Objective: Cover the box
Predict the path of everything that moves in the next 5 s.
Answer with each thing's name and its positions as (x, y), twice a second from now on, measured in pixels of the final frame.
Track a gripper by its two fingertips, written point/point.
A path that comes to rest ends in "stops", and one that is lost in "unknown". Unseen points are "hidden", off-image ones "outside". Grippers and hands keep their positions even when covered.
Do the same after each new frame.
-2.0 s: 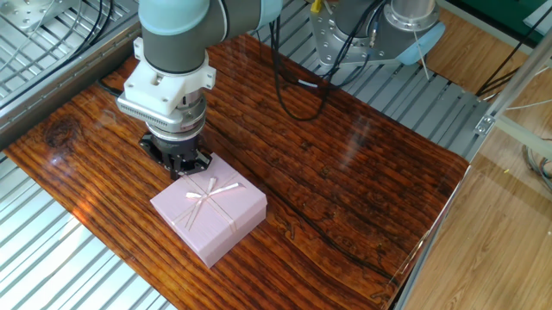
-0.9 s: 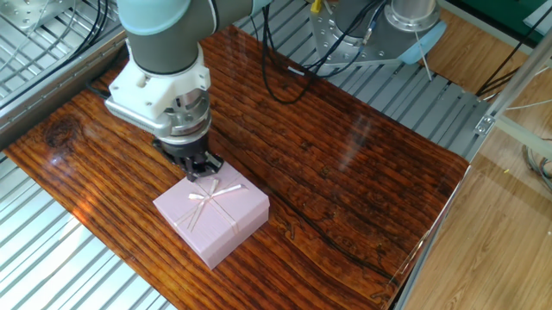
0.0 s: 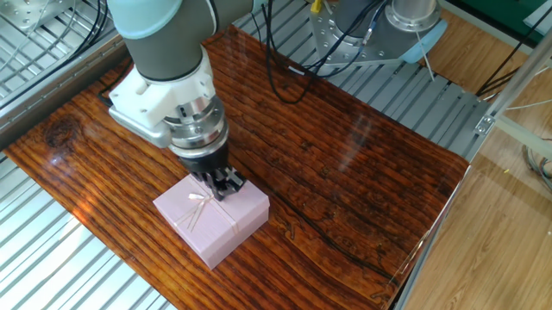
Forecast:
gripper: (222, 195)/(222, 195) (230, 205)/(230, 205) (234, 210)/(233, 209) (233, 210)/(233, 209) (226, 217)/(225, 217) (222, 226)/(222, 225) (213, 231)/(213, 231) (210, 234)/(209, 233) (209, 240)/(209, 239) (209, 230)/(208, 229) (207, 220)/(207, 220)

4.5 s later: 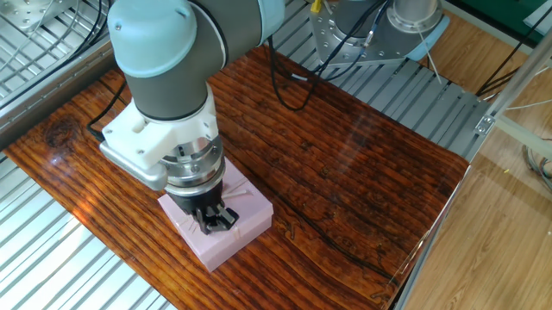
gripper: (209, 231)/(208, 230) (207, 220)/(207, 220) (207, 223)/(206, 223) (207, 225)/(207, 224) (207, 228)/(207, 228) (206, 237)/(205, 237) (205, 242)/(205, 241) (204, 243)/(203, 243) (202, 247)/(202, 247) stops

